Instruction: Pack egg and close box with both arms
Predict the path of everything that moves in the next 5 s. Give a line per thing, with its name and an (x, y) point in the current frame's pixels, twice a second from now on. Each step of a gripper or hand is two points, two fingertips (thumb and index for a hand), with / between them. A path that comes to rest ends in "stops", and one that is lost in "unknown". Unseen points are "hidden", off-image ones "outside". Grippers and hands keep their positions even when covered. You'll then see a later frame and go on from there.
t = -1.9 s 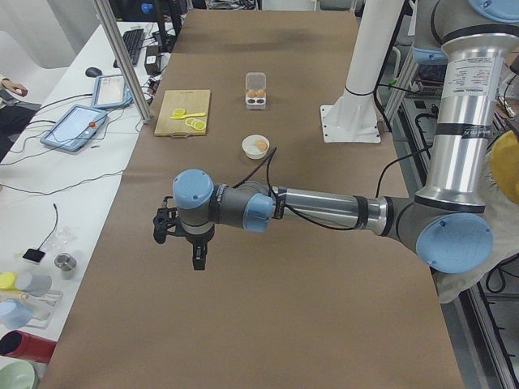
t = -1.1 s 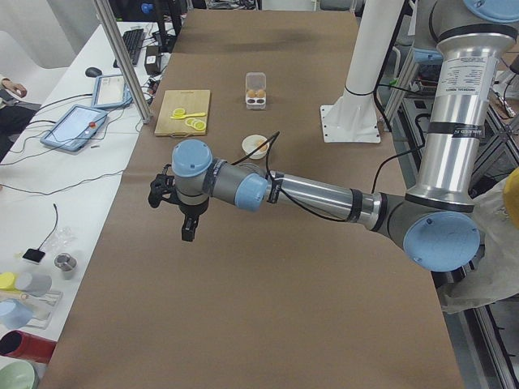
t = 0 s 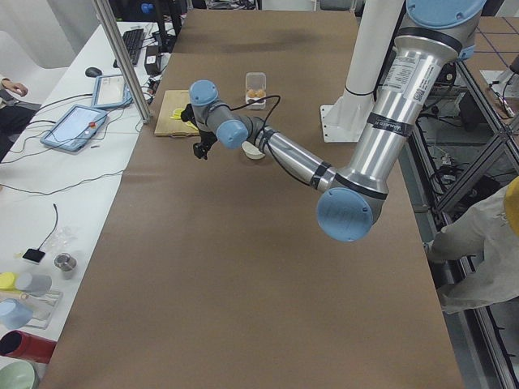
human hand on the right: outside outside outside outside (475, 174)/(474, 181) (470, 175)/(470, 181) (465, 176)/(464, 182) (463, 174)/(462, 181) (462, 172)/(461, 178) (461, 170)/(459, 175) (460, 168)/(457, 172)
robot's left gripper: (206, 158)/(223, 144) (218, 145)/(235, 134) (226, 137)/(242, 129) (233, 138)/(247, 131) (239, 142)/(253, 135) (242, 145)/(255, 138) (245, 147)/(258, 141) (248, 147)/(261, 142) stops

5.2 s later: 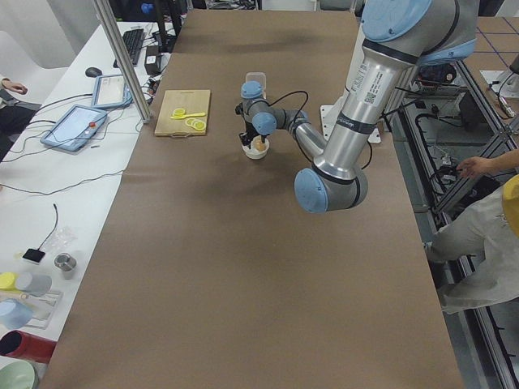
brown egg: (259, 146) (258, 147) (257, 148) (257, 148) (257, 146) (257, 143) (256, 138) (253, 127) (251, 116) (249, 104) (247, 93)
human hand on the right: (459, 167)/(457, 171) (461, 165)/(457, 169) (463, 164)/(458, 168) (465, 164)/(460, 168) (472, 160)/(467, 165) (469, 159)/(464, 164) (467, 160)/(462, 164) (464, 163)/(460, 168) stops
robot's left gripper: (250, 149)/(262, 143) (250, 151)/(262, 145) (250, 151)/(262, 146) (252, 152)/(261, 148) (252, 150)/(261, 147) (252, 147)/(260, 143) (252, 145)/(260, 142) (249, 134)/(258, 130) (246, 115)/(254, 111) (241, 103)/(250, 99) (242, 98)/(249, 94)

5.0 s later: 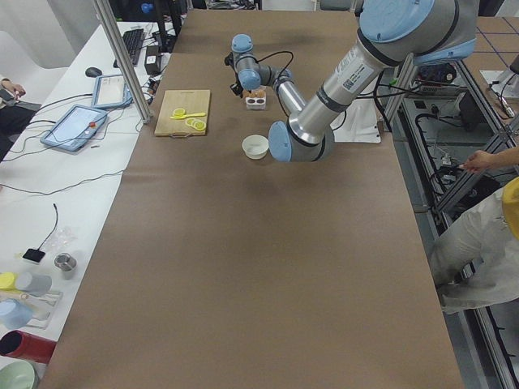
brown egg: (247, 93) (252, 94) (256, 96) (259, 97) (260, 98) (259, 100) hidden hidden (259, 100) stops
robot's left gripper: (241, 98)/(249, 94) (245, 99)/(253, 96) (252, 100)/(260, 96) (256, 100)/(263, 96) (255, 100)/(265, 94) (251, 98)/(265, 91) (234, 98)/(248, 89) (210, 113)/(226, 102) (172, 128)/(188, 114) (150, 176)/(162, 155) (155, 217)/(167, 192)
robot's right gripper: (256, 4)/outside (256, 4)/outside (256, 4)/outside (256, 4)/outside (256, 5)/outside (255, 5)/outside (254, 6)/outside (253, 8)/(250, 0) (253, 11)/(249, 4) (252, 12)/(248, 6) (249, 16)/(245, 11)

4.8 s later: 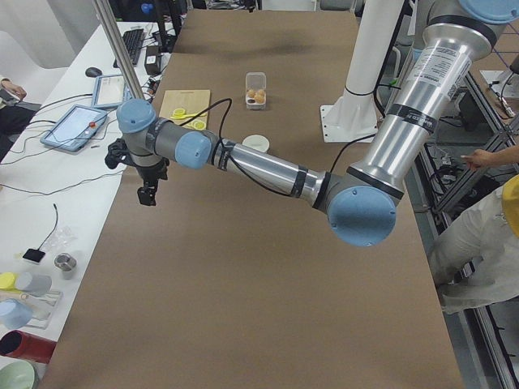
robot's left gripper: (153, 204)/(164, 180) (158, 228)/(169, 202) (158, 231)/(170, 205) (158, 229)/(170, 203) (161, 231)/(173, 204) (163, 232)/(174, 205) (163, 232)/(174, 205) (166, 232)/(178, 205) (169, 234)/(180, 208) (168, 238)/(180, 211) (171, 243)/(184, 216)
robot's right gripper: (251, 14)/(246, 7) (245, 25)/(244, 24) (248, 43)/(248, 43) (255, 56)/(255, 56) (253, 68)/(253, 68) (252, 74)/(252, 74) (252, 79)/(252, 79) (246, 80)/(246, 80) (225, 58)/(225, 58) (213, 30)/(213, 28) (221, 17)/(218, 11)

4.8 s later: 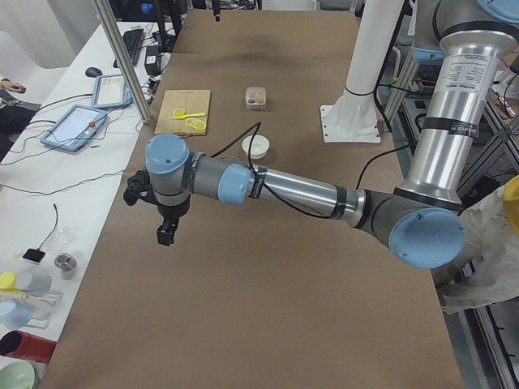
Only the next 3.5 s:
robot's left gripper: (170, 241)/(182, 214) (175, 247)/(187, 219) (183, 255)/(193, 227) (191, 262)/(200, 233) (207, 273)/(215, 244) (209, 276)/(217, 246) (213, 287)/(220, 257) (213, 288)/(220, 259)
robot's right gripper: (218, 23)/(216, 18) (229, 7)/outside (246, 5)/outside (257, 5)/outside (260, 3)/outside stops

